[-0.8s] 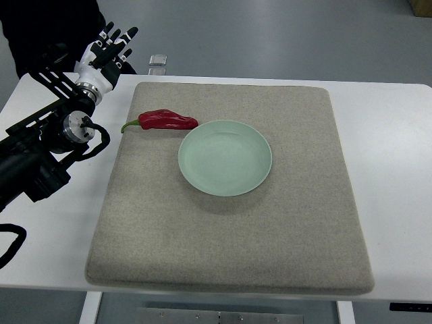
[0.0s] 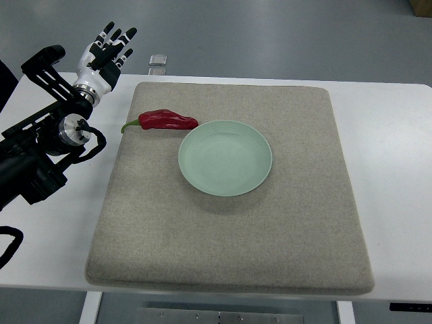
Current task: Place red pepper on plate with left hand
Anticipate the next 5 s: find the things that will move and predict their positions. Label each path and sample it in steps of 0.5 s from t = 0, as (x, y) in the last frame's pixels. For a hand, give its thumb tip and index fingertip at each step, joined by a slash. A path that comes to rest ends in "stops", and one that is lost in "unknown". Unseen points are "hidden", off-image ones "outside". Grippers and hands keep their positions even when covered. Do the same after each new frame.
black and white robot hand: (135, 30)/(112, 24) (154, 54)/(137, 28) (174, 78)/(162, 32) (178, 100)/(179, 46) (169, 116)/(183, 63) (161, 128)/(181, 83) (159, 131)/(178, 98) (159, 131)/(175, 104) (159, 131)/(174, 109) (160, 129)/(172, 113) (162, 130)/(173, 114)

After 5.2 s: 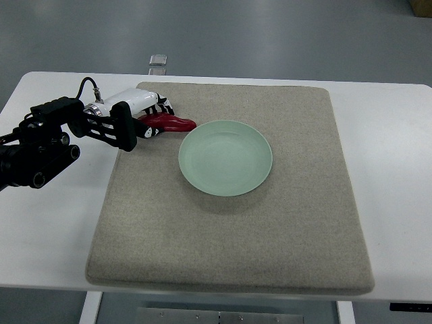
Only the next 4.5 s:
red pepper: (163, 123) (178, 104) (220, 114) (231, 142) (228, 148) (230, 153) stops
black and white robot hand: (163, 130)/(173, 115) (178, 112)/(189, 96) (218, 121)/(233, 106) (230, 149)/(245, 136) (227, 154)/(244, 140) (224, 149)/(246, 121) (222, 106)/(223, 57) (201, 69)/(188, 24) (165, 38)/(144, 16) (136, 22)/(113, 14)

